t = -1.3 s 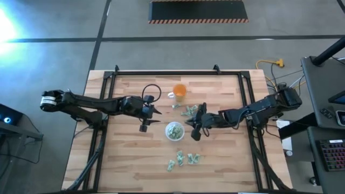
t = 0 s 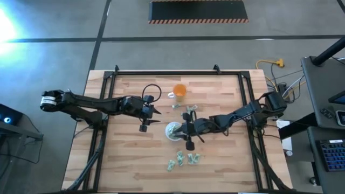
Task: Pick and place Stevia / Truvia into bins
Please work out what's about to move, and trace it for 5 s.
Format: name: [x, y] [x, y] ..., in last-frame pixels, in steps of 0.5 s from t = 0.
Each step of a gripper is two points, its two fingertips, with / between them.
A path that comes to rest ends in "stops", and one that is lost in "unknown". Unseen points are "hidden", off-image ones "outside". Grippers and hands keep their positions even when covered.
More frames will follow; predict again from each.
green sweetener packet: [176, 106] [176, 106] [176, 106] [176, 106] [176, 106] [176, 106] [176, 106] [176, 107] [175, 107] [176, 108] [174, 113]
robot's left gripper: [161, 114]/[160, 120] [160, 116]/[159, 122] [161, 108]/[160, 114] [167, 105]/[166, 111] [171, 104]/[171, 109] [174, 102]/[175, 107] [174, 102]/[175, 107] [174, 103]/[175, 108] [174, 106]/[175, 110] [173, 106]/[173, 109] [173, 108]/[173, 108]
robot's right gripper: [174, 136]/[174, 133] [181, 133]/[181, 128] [193, 123]/[194, 119] [193, 125]/[194, 121] stops

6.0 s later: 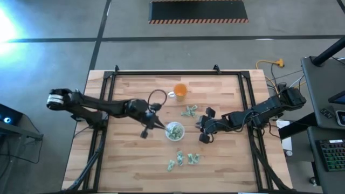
green sweetener packet: [196, 158] [196, 158] [196, 158] [196, 158] [196, 158] [196, 158] [196, 158] [193, 155] [187, 146] [178, 133] [175, 129]
robot's left gripper: [165, 127]/[165, 127] [171, 129]/[171, 129] [172, 126]/[171, 131] [166, 125]/[164, 131] [164, 124]/[162, 130] stops
robot's right gripper: [196, 126]/[196, 124] [195, 128]/[196, 126] [196, 129]/[196, 127] [197, 144]/[197, 141] [197, 157]/[197, 153] [197, 158]/[196, 154] [197, 156]/[197, 153] [195, 154]/[195, 154] [189, 135]/[189, 135] [179, 126]/[179, 126] [174, 127]/[174, 127]

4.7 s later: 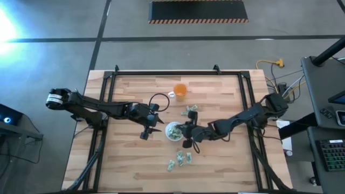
clear plastic cup: [175, 131] [175, 131] [175, 131] [175, 131] [182, 127] [190, 124] [211, 113] stops
green sweetener packet: [174, 131] [174, 131] [174, 131] [174, 131] [182, 128] [189, 125] [211, 114] stops
green sweetener packet: [174, 130] [174, 130] [174, 130] [174, 130] [180, 128] [186, 127] stops
green sweetener packet: [175, 128] [175, 129] [175, 130] [176, 130] [182, 129] [188, 128] [195, 132] stops
robot's left gripper: [164, 123]/[162, 130] [164, 124]/[162, 130] [164, 124]/[162, 130] [163, 132]/[159, 138] [166, 153]/[161, 158] [172, 158]/[168, 164] [172, 157]/[168, 163] [169, 149]/[165, 155] [167, 147]/[164, 153] stops
robot's right gripper: [177, 126]/[177, 125] [174, 127]/[174, 127] [173, 129]/[174, 125] [187, 130]/[187, 126] [197, 134]/[198, 129] [198, 136]/[198, 133] [199, 136]/[199, 134] [201, 131]/[201, 129] [216, 118]/[217, 116] [215, 114]/[218, 109] [216, 113]/[220, 107]

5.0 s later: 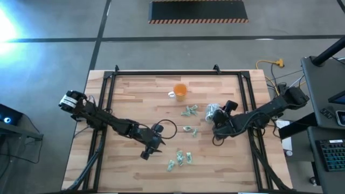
clear plastic cup: [213, 113] [213, 116] [208, 122] [192, 124] [178, 128] [175, 128] [171, 128] stops
green sweetener packet: [212, 114] hidden hidden hidden hidden hidden hidden [169, 129] stops
robot's left gripper: [165, 145]/[163, 151] [165, 144]/[163, 151] [165, 144]/[163, 151] [158, 135]/[156, 142] [147, 130]/[146, 136] [146, 129]/[145, 136] [146, 130]/[145, 136] [147, 130]/[146, 136] [149, 131]/[148, 137] [151, 131]/[150, 138] [152, 132]/[151, 138]
robot's right gripper: [216, 113]/[220, 107] [218, 111]/[218, 111] [214, 116]/[214, 116] [199, 117]/[199, 117] [181, 122]/[181, 122] [174, 123]/[174, 122] [175, 122]/[174, 118] [182, 122]/[182, 117] [191, 132]/[191, 128] [196, 133]/[195, 129] [196, 134]/[195, 130]

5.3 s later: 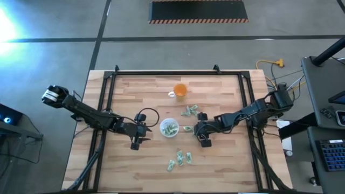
green sweetener packet: [195, 132] [194, 130] [185, 130] [175, 125] [171, 127] stops
robot's left gripper: [152, 132]/[151, 138] [152, 132]/[151, 138] [152, 132]/[151, 138] [152, 132]/[151, 138] [153, 132]/[151, 138] [155, 139]/[153, 146] [167, 156]/[163, 162] [173, 162]/[169, 168] [174, 163]/[170, 169] [173, 163]/[170, 169] [171, 165]/[169, 167]
robot's right gripper: [195, 134]/[195, 131] [195, 132]/[195, 132] [186, 131]/[186, 131] [177, 125]/[177, 125] [173, 126]/[173, 125] [179, 129]/[178, 124] [193, 131]/[193, 126] [196, 131]/[196, 127] stops

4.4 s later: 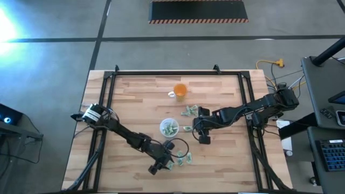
green sweetener packet: [188, 129] [188, 129] [188, 129] [188, 129] [188, 129] [188, 129] [187, 128] [187, 127] [185, 126] [181, 119] [171, 126]
green sweetener packet: [171, 165] [170, 165] [168, 152] [165, 135] [168, 129] stops
robot's left gripper: [174, 164]/[170, 169] [171, 164]/[169, 167] [171, 165]/[170, 166] [168, 133]/[168, 133] [168, 121]/[167, 123] [167, 119]/[166, 125] [161, 115]/[160, 121] [155, 112]/[155, 119] stops
robot's right gripper: [196, 131]/[196, 127] [196, 131]/[196, 127] [196, 131]/[196, 127] [194, 131]/[194, 128] [189, 131]/[189, 128] [187, 134]/[187, 129] [187, 131]/[187, 126] [187, 128]/[187, 127] [186, 127]/[186, 127] [183, 120]/[183, 120] [173, 125]/[173, 125]

